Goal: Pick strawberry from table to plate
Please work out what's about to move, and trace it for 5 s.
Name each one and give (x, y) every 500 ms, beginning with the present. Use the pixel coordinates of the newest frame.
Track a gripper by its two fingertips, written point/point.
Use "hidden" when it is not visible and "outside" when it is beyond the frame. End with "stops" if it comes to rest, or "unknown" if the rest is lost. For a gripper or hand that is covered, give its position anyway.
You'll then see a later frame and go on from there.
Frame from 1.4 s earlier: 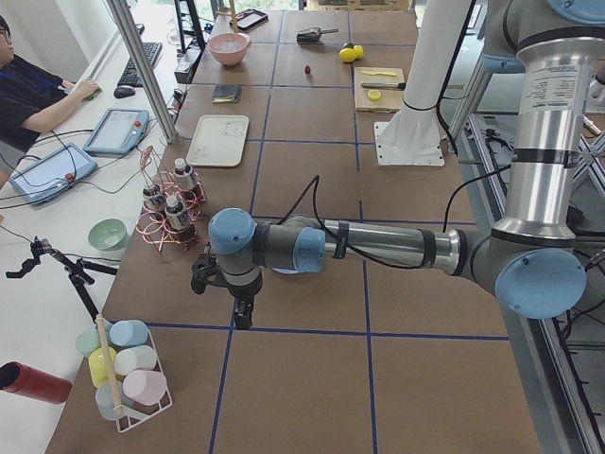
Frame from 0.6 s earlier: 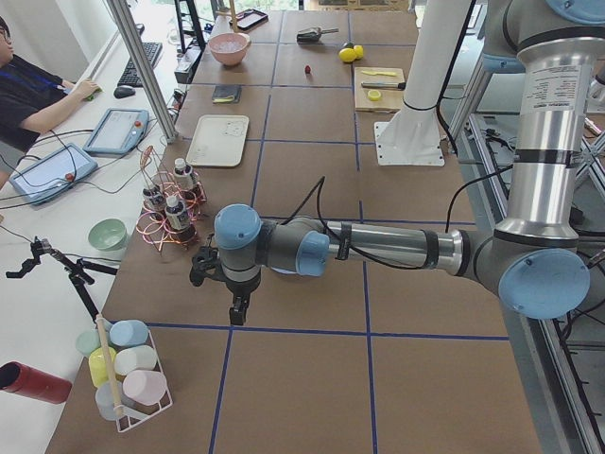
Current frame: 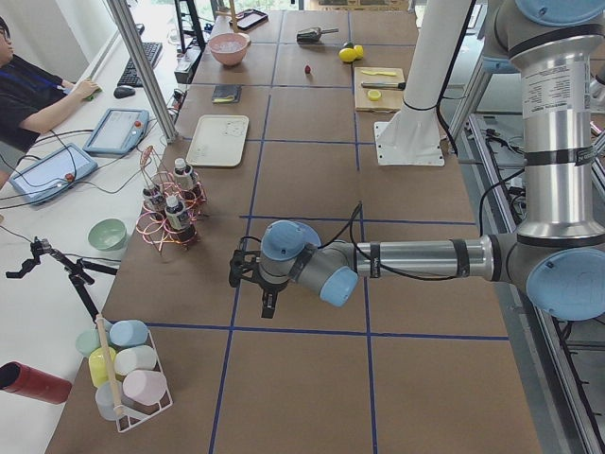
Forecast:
blue plate: (290, 247) (290, 247) (290, 247) (290, 247) (290, 247) (287, 236) (281, 216) (275, 197) (281, 173) (287, 149) (293, 131)
robot's left gripper: (267, 311)/(271, 280) (294, 296)/(294, 267) (291, 286)/(291, 260) (290, 282)/(289, 261) (292, 282)/(291, 267) (292, 275)/(292, 273) (301, 259)/(301, 257) (279, 219)/(278, 218) (278, 173)/(277, 172) (293, 150)/(293, 149) (310, 149)/(309, 148)
robot's right gripper: (293, 5)/outside (289, 8)/(291, 2) (288, 7)/(289, 2) (288, 7)/(289, 2) (288, 7)/(289, 3) (288, 7)/(289, 3) (288, 8)/(289, 3) (287, 22)/(288, 17) (290, 47)/(292, 42) (301, 58)/(301, 52) (307, 63)/(306, 56)

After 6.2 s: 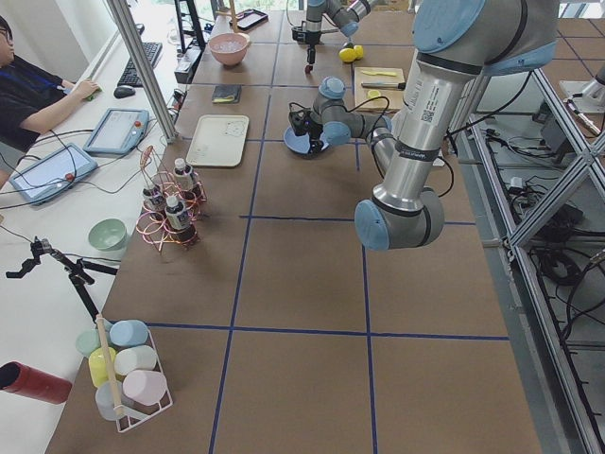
red strawberry: (307, 69) (307, 69) (307, 69) (307, 69) (307, 69) (306, 67) (302, 62) (302, 77) (301, 91) (301, 108) (302, 128)
robot's left gripper: (309, 153)/(304, 137) (299, 151)/(292, 131) (296, 152)/(289, 132) (296, 153)/(289, 133) (296, 153)/(289, 134) (296, 152)/(289, 133) (290, 151)/(283, 132) (275, 159)/(271, 139) (258, 184)/(260, 164) (235, 230)/(244, 210) (224, 255)/(237, 234)
robot's right gripper: (310, 70)/(309, 63) (312, 74)/(311, 66) (310, 73)/(309, 65) (309, 71)/(308, 65) (308, 72)/(308, 66) (308, 71)/(308, 68) (302, 61)/(302, 58) (290, 62)/(290, 59) (295, 84)/(295, 81) (304, 112)/(304, 108) (304, 133)/(303, 128)

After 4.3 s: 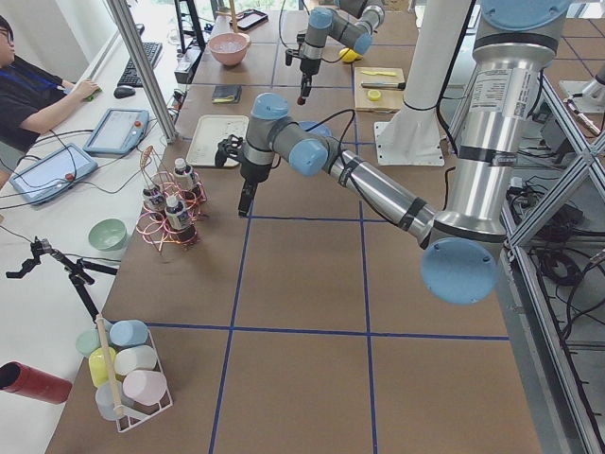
red strawberry: (301, 101) (302, 121) (303, 136) stops
robot's left gripper: (243, 214)/(250, 194) (225, 251)/(238, 230) (224, 264)/(238, 242) (222, 272)/(237, 250) (220, 277)/(235, 255) (221, 286)/(236, 263) (228, 314)/(241, 284) (241, 322)/(250, 289) (243, 324)/(251, 291) stops
robot's right gripper: (301, 102)/(301, 99) (306, 127)/(305, 123) (302, 138)/(301, 134) (304, 139)/(303, 135) (306, 140)/(305, 130) (298, 110)/(296, 97) (277, 61)/(273, 50) (275, 28)/(271, 20) (283, 10)/(280, 4) (291, 4)/outside (302, 5)/outside

